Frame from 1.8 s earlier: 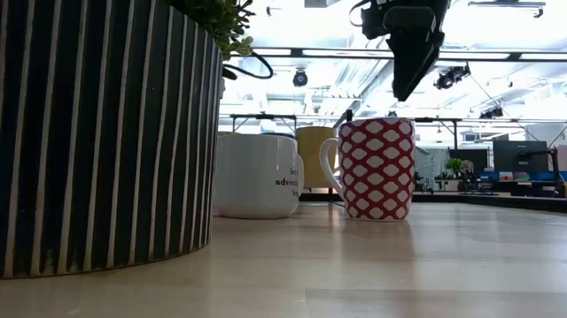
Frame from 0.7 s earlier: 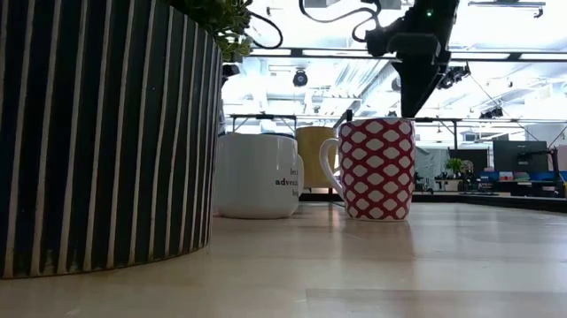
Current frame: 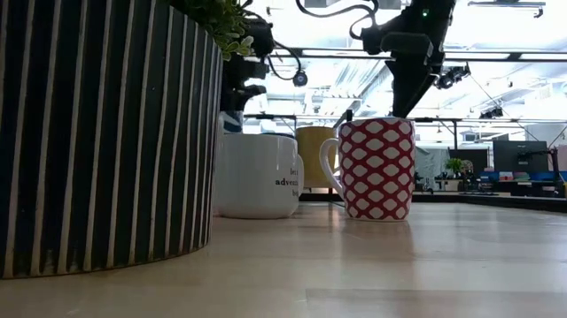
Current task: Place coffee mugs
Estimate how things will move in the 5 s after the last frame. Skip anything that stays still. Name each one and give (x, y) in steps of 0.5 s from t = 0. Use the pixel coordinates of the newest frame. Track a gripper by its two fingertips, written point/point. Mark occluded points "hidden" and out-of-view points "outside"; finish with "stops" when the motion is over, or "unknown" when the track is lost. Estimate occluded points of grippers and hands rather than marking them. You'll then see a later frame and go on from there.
robot's left gripper: (237, 118)/(236, 118) (233, 122)/(233, 122) (232, 123)/(232, 123) (232, 125)/(231, 125) (232, 126)/(232, 126) (232, 128)/(229, 129) (237, 120)/(233, 121) (227, 101)/(223, 101) (161, 38)/(159, 32) (98, 68)/(96, 62) (105, 71)/(103, 66)
robot's right gripper: (396, 117)/(402, 117) (396, 117)/(401, 117) (396, 117)/(401, 117) (396, 117)/(400, 117) (395, 117)/(400, 117) (396, 117)/(401, 117) (396, 117)/(401, 117) (395, 116)/(399, 117) (367, 109)/(372, 109) (303, 111)/(305, 115) (271, 122)/(270, 125)

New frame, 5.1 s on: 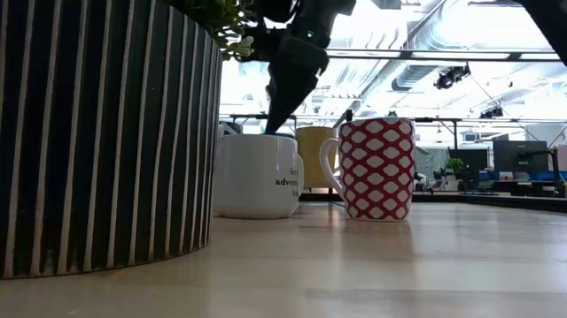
white mug with lettering: (257, 176) (257, 176) (257, 176) (255, 176) (250, 176) (243, 166) (235, 141) (240, 131) (267, 141) (272, 150) (269, 151)
robot's right gripper: (271, 130)/(270, 133) (297, 142)/(288, 143) (297, 145)/(286, 146) (294, 153)/(284, 153) (289, 155)/(282, 157) (284, 162)/(282, 163) (275, 151)/(275, 151) (269, 96)/(271, 97) (297, 111)/(300, 112) (279, 131)/(282, 131) (281, 133)/(283, 133)

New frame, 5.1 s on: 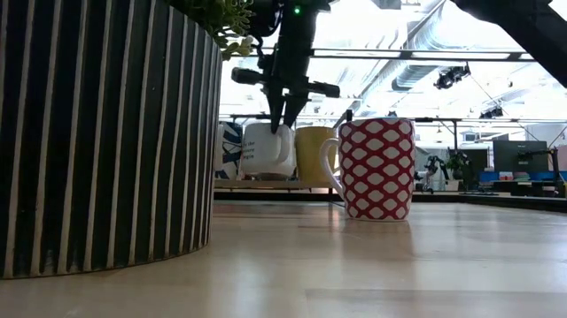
robot's right gripper: (278, 132)/(280, 132) (276, 133)/(279, 133) (279, 134)/(282, 134) (279, 134)/(282, 135) (277, 135)/(286, 135) (271, 119)/(280, 120) (278, 122)/(284, 123) (294, 134)/(294, 134) stops

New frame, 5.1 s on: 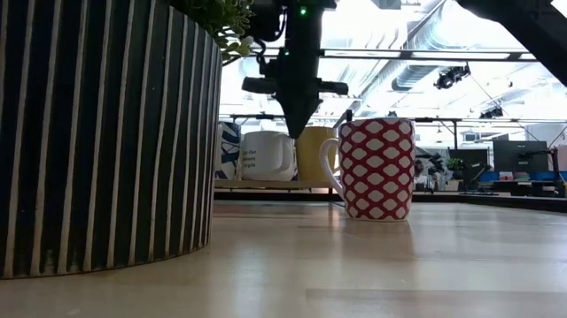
robot's left gripper: (101, 76)/(98, 72) (101, 76)/(98, 72) (101, 76)/(98, 72) (101, 76)/(98, 72) (98, 76)/(95, 73) (83, 110)/(81, 108) (103, 100)/(101, 97) (111, 96)/(109, 93) (147, 81)/(145, 77) stops
robot's right gripper: (294, 137)/(294, 137) (285, 140)/(285, 140) (277, 139)/(277, 139) (293, 137)/(293, 137) (326, 78)/(326, 78) (452, 88)/(452, 88) (414, 119)/(416, 121) (377, 99)/(385, 108) (388, 105)/(395, 113) (389, 137)/(397, 142) (372, 160)/(381, 163)

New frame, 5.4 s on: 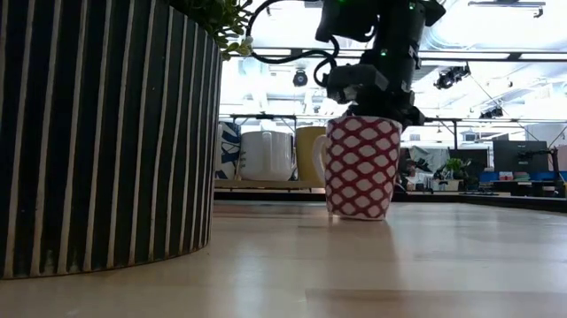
red and white patterned mug: (360, 167) (338, 163) (324, 117) (333, 112) (345, 133) (345, 159) (337, 166) (338, 167) (341, 163) (342, 161) (344, 167)
robot's right gripper: (370, 168)/(371, 168) (350, 164)/(351, 164) (339, 118)/(339, 118) (340, 115)/(340, 115) (327, 131)/(327, 131) (322, 149)/(322, 149) (307, 157)/(307, 157) (308, 158)/(308, 158) (312, 151)/(312, 151) (314, 151)/(314, 151) (317, 157)/(317, 157)

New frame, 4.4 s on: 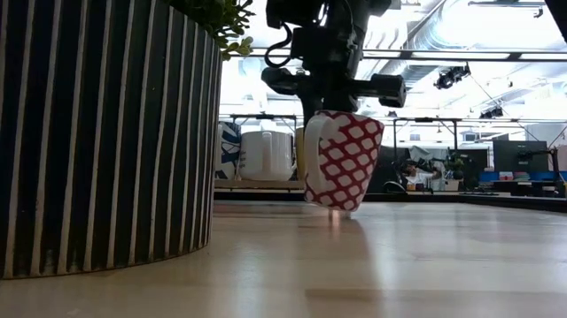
red and white patterned mug: (341, 160) (345, 167) (343, 167) (338, 169) (333, 170) stops
robot's right gripper: (314, 151)/(314, 151) (317, 157)/(317, 157) (318, 157)/(315, 156) (318, 158)/(310, 155) (312, 150)/(304, 148) (312, 119)/(307, 119) (303, 99)/(306, 104) (305, 91)/(313, 97) (310, 78)/(322, 84) (307, 103)/(319, 108) (297, 107)/(308, 112)

